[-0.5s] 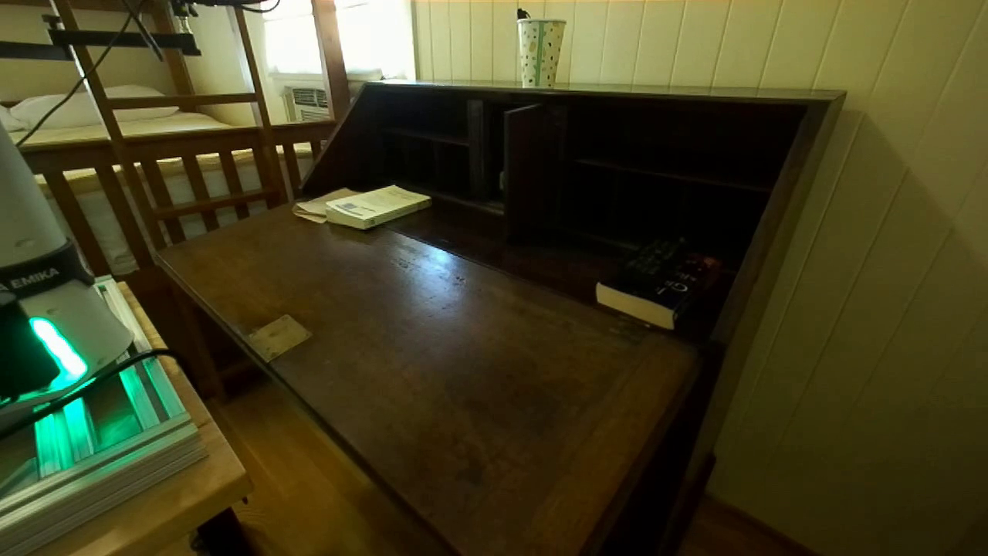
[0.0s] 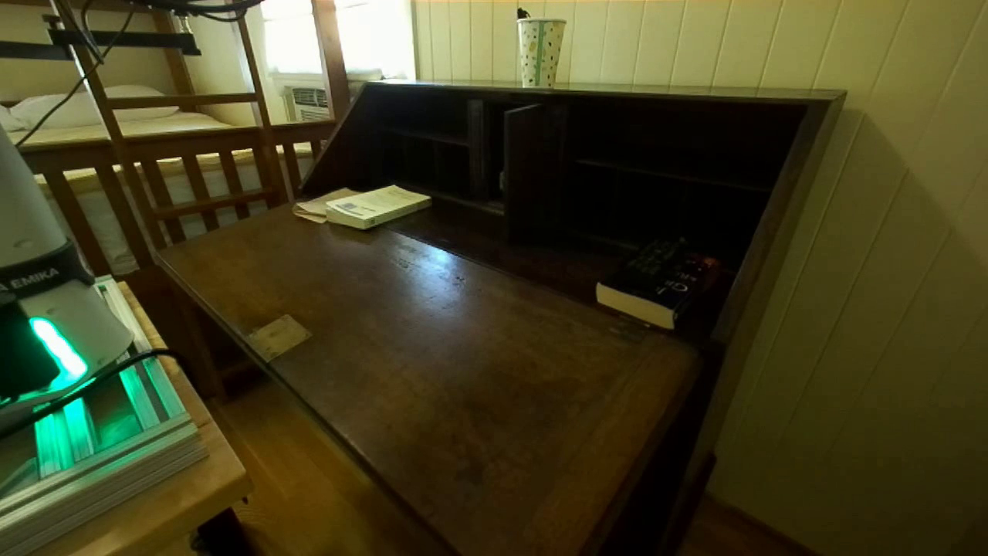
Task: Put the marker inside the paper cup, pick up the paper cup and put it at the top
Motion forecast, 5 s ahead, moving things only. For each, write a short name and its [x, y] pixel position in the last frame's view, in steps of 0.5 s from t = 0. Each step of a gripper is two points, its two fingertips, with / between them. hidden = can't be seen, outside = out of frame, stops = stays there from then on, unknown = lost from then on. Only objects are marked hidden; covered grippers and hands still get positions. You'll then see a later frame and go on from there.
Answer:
gripper: outside outside/[458, 3] outside/[457, 3] outside/[457, 3] [502, 21]/[467, 32] [517, 66]/[478, 68] [523, 94]/[482, 93] [523, 107]/[481, 106] [502, 116]/[460, 114] [491, 112]/[449, 112] [503, 113]/[464, 117]

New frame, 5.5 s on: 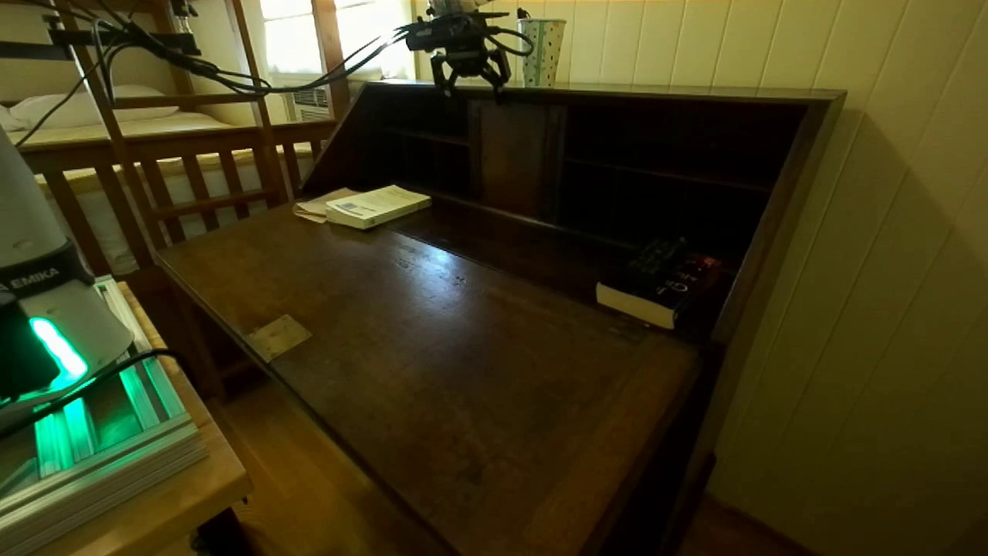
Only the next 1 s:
gripper: [499, 104]/[460, 107] [481, 77]/[443, 76] [469, 50]/[433, 52]

